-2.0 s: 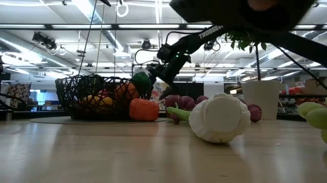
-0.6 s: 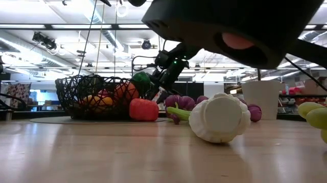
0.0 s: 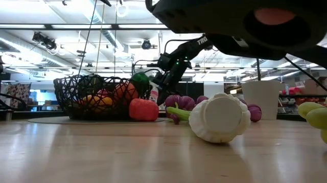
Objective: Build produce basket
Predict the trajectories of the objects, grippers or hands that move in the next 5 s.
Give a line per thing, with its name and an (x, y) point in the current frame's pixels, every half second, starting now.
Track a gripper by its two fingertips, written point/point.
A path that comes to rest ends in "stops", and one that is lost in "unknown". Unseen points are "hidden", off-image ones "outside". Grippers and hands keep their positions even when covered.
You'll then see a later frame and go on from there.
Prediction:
red apple: hidden (154, 107) (165, 109) hidden hidden hidden hidden hidden hidden (160, 84) (138, 88)
robot's left gripper: (112, 7)/outside (112, 6)/outside (112, 7)/outside (112, 7)/outside (112, 7)/outside (112, 6)/outside (112, 6)/outside (112, 5)/outside (112, 5)/outside (116, 3)/outside (122, 1)/outside
robot's right gripper: (157, 104)/(158, 104) (156, 93)/(160, 97) (154, 93)/(164, 101) (166, 94)/(176, 100) (179, 92)/(189, 95) (180, 100)/(192, 104) (176, 106)/(189, 109) (178, 112)/(189, 114) (175, 107)/(186, 110) (158, 62)/(168, 72) (131, 48)/(140, 60)

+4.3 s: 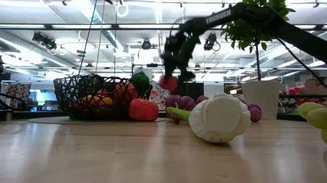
red apple: (169, 83) (147, 87) (124, 90) (107, 94) stops
robot's left gripper: (114, 5)/outside (119, 3)/outside outside outside outside outside outside outside stops
robot's right gripper: (165, 81)/(175, 88) (141, 47)/(150, 59) (127, 49)/(138, 60) (132, 57)/(144, 69) (170, 72)/(177, 80) (187, 76)/(190, 83) (190, 76)/(190, 81) (196, 84)/(195, 88) (211, 95)/(210, 100) (211, 107)/(210, 109) (210, 114)/(209, 115)

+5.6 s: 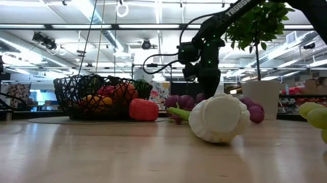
purple grape bunch: (213, 107) (205, 79) (172, 45) (145, 43) (125, 51) (123, 68) (122, 74) (122, 74) (119, 75) (108, 78) (106, 81)
celery with white base: (207, 115) (230, 115) (206, 116) stops
robot's right gripper: (208, 105)/(208, 106) (204, 74)/(205, 76) (174, 42)/(179, 47) (150, 42)/(155, 49) (131, 49)/(137, 55) (131, 48)/(139, 58) (131, 47)/(140, 60) (174, 70)/(182, 77) (146, 65)/(156, 73) (137, 63)/(148, 71) (159, 74)/(167, 81)

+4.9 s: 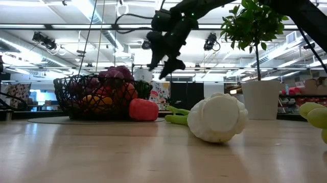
green grape bunch: (318, 118) (318, 118) (318, 118) (318, 118) (318, 118) (318, 118) (318, 118) (318, 118) (319, 120) (300, 110) (295, 110)
robot's left gripper: outside outside outside (132, 7)/outside (151, 38)/(154, 22) (154, 34)/(165, 10) (159, 5)/outside outside outside outside outside
robot's right gripper: (151, 70)/(160, 78) (170, 65)/(176, 72) (191, 56)/(196, 63) (231, 49)/(239, 58) (254, 39)/(265, 54) (305, 16)/(312, 37) outside outside outside outside (295, 95)/(293, 110)

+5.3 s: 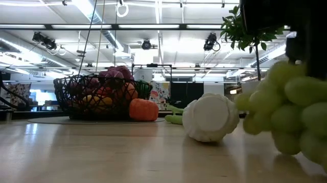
green grape bunch: (291, 111) (278, 18) (190, 11) (150, 26) (144, 37) (127, 45) (108, 54) (97, 68) (86, 82) (83, 84) (83, 84)
robot's right gripper: (314, 93)/(312, 101) outside/(277, 2) (199, 5)/(200, 9) (157, 19)/(158, 21) (154, 36)/(155, 38) (132, 28)/(133, 30) (115, 38)/(118, 45) (117, 38)/(123, 54) (156, 41)/(164, 58) (218, 37)/(226, 56) (313, 24)/(326, 49)

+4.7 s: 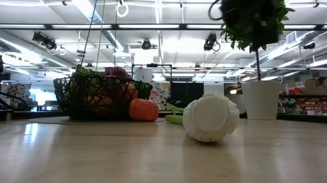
green cucumber: hidden hidden hidden hidden hidden hidden (232, 55) (199, 43) (183, 31) (175, 12) (173, 7)
robot's left gripper: outside outside (163, 3)/outside (166, 7)/outside (166, 3)/outside (159, 6)/outside outside outside outside outside (173, 7)/outside
robot's right gripper: (243, 30)/(253, 51) outside outside outside outside outside (259, 65)/(262, 71) (190, 39)/(193, 46) (177, 25)/(180, 32) (173, 8)/(174, 15) outside/(173, 8)

